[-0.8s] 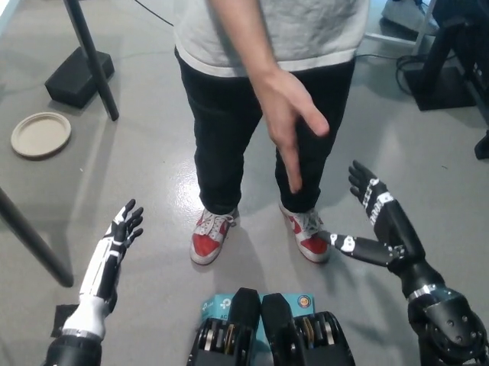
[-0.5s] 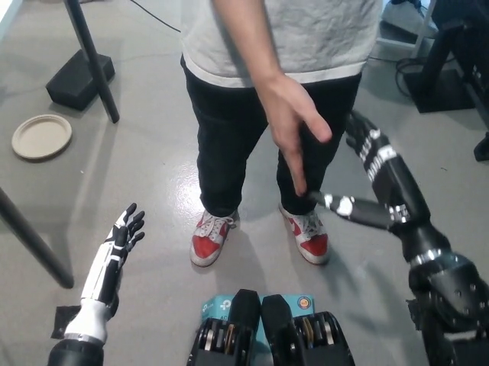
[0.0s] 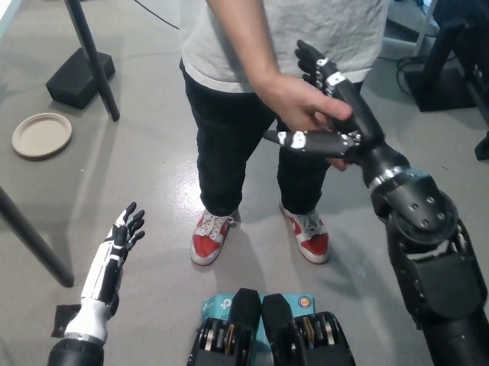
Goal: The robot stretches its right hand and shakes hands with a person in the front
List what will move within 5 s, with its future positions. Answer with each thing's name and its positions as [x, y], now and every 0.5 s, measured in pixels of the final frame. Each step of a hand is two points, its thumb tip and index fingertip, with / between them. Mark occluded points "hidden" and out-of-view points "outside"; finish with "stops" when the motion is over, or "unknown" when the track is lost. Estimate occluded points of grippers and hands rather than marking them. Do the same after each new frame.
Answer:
left robot hand: [123, 226]/[134, 203] [122, 225]/[134, 201] [123, 220]/[135, 196] [123, 217]/[135, 192] [123, 214]/[135, 190] [122, 207]/[134, 182] [122, 207]/[134, 183] [122, 208]/[135, 183] [122, 208]/[135, 183] [125, 201]/[136, 175] [125, 197]/[137, 173]
right robot hand: [264, 135]/[299, 41] [243, 131]/[268, 50] [256, 88]/[275, 23] [270, 46]/[289, 1] [278, 27]/[312, 0] [269, 93]/[277, 36] [249, 101]/[261, 44] [242, 72]/[264, 11] [260, 96]/[279, 39] [261, 126]/[274, 73] [282, 143]/[295, 65]
human hand: [349, 114]/[342, 168] [338, 87]/[330, 126] [346, 61]/[337, 90] [362, 35]/[352, 56] [391, 17]/[377, 36] [345, 50]/[338, 71] [325, 46]/[317, 71] [349, 20]/[337, 39] [350, 48]/[342, 66] [328, 71]/[324, 92] [317, 63]/[311, 123]

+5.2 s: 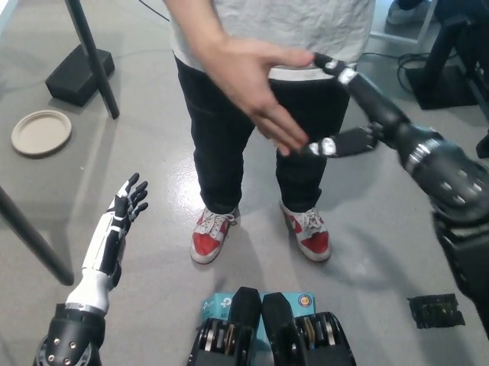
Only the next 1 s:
right robot hand: [300, 151]/[312, 56] [332, 187]/[364, 111] [342, 204]/[381, 138]
human hand: [313, 58]/[307, 143] [207, 79]/[205, 120] outside

